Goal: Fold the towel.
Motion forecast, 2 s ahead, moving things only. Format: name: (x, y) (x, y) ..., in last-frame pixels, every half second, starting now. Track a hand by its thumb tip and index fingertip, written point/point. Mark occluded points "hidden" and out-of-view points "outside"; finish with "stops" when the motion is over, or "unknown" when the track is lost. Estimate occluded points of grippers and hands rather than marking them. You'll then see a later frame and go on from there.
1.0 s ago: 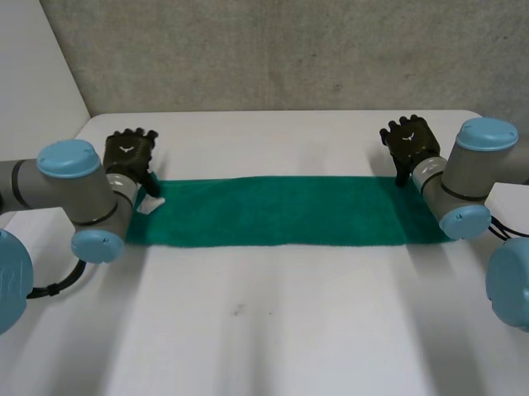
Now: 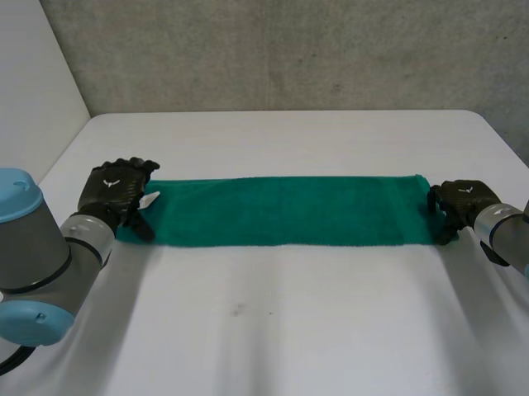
green towel: (288, 211) (331, 217) (353, 218) (310, 224) (299, 225)
left hand: (150, 237)/(157, 166) (149, 239)/(156, 166) (147, 236)/(154, 162) (149, 236)/(157, 160) (218, 226)/(237, 148)
right hand: (441, 242)/(432, 210) (493, 232)/(493, 208) (435, 178)/(424, 149) (293, 232)/(249, 192) (352, 258)/(330, 216)

